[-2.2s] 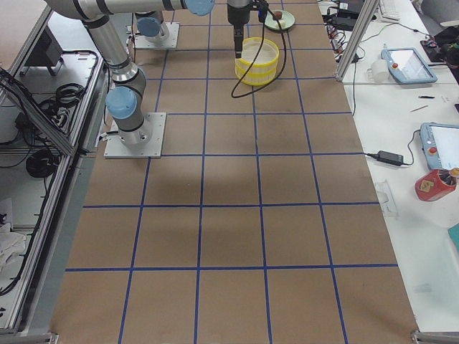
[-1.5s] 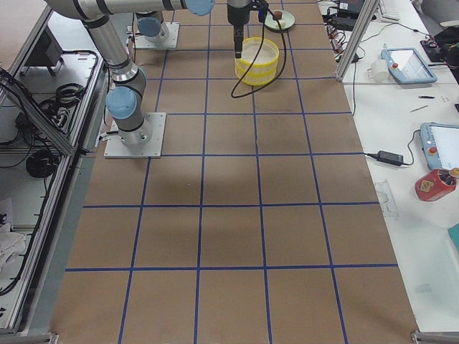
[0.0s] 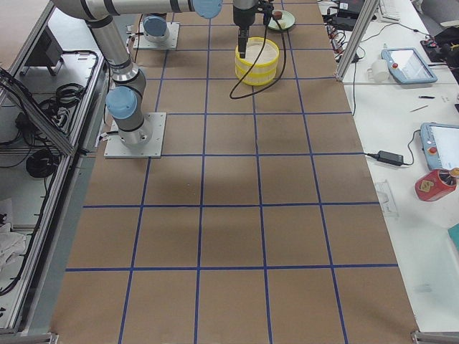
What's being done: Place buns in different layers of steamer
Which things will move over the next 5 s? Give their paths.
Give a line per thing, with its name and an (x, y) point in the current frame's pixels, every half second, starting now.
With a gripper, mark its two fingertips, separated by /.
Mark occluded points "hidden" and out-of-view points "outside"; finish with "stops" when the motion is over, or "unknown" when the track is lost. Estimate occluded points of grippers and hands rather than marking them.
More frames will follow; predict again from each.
yellow steamer layer: (257, 56) (257, 56) (257, 56) (257, 56) (255, 55) (254, 51) (252, 45) (250, 38) (245, 37) stops
robot's left gripper: (266, 3)/(268, 11) (274, 11)/(277, 18) (276, 16)/(280, 23) (278, 22)/(282, 28) (278, 24)/(282, 29) (279, 26)/(282, 31) (281, 29)/(282, 30) (279, 18)/(279, 19) (272, 15)/(272, 15) (260, 38)/(260, 39) (251, 57)/(251, 58)
robot's right gripper: (245, 44)/(243, 58) (252, 43)/(249, 56) (254, 56)/(252, 67) (253, 65)/(252, 74) (253, 70)/(252, 72) (255, 64)/(254, 65) (258, 59)/(258, 60) (248, 54)/(248, 55) (241, 54)/(241, 55) stops

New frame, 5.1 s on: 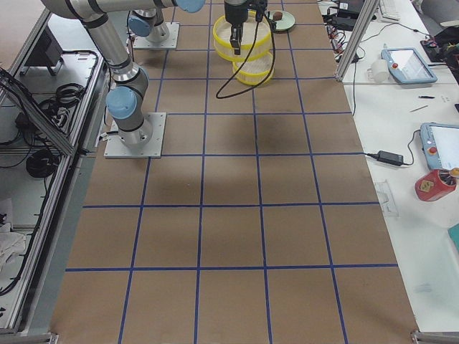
yellow steamer layer: (242, 37) (242, 37) (242, 37) (244, 39) (245, 41) (251, 46) (257, 52) (258, 53) (255, 54) stops
robot's left gripper: (251, 59)/(251, 60) (250, 64)/(251, 66) (252, 57)/(254, 63) (256, 48)/(259, 55) (263, 22)/(265, 30) (264, 4)/(266, 12) (268, 5)/(272, 13) (272, 13)/(276, 21) stops
robot's right gripper: (238, 53)/(238, 55) (238, 53)/(238, 55) (238, 53)/(238, 55) (235, 54)/(234, 56) (242, 58)/(242, 60) (257, 61)/(257, 62) (259, 67)/(259, 68) (256, 68)/(256, 69) (251, 68)/(251, 69) (251, 68)/(251, 69) (252, 64)/(251, 71)

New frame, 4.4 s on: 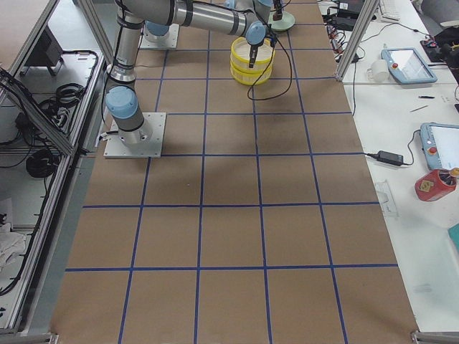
brown bun: (277, 15) (277, 15) (277, 15) (276, 12) (274, 9) (264, 23) (254, 38) (251, 50) (253, 57) stops
robot's left gripper: (274, 13)/(277, 21) (275, 15)/(277, 23) (275, 18)/(277, 23) (276, 17)/(276, 19) (272, 12)/(273, 13) (265, 22)/(265, 23) (250, 43)/(250, 44) (250, 45)/(253, 48) (253, 38)/(258, 46) (255, 20)/(260, 28) outside/(249, 3)
robot's right gripper: (251, 68)/(251, 69) (251, 65)/(250, 71) (258, 52)/(256, 64) (257, 43)/(254, 56) (243, 40)/(239, 54) stops

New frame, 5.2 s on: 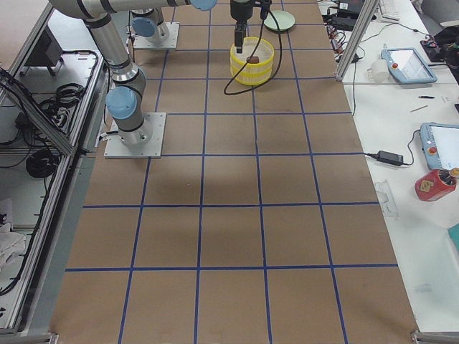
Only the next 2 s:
robot's left gripper: outside outside outside/(235, 1) stops

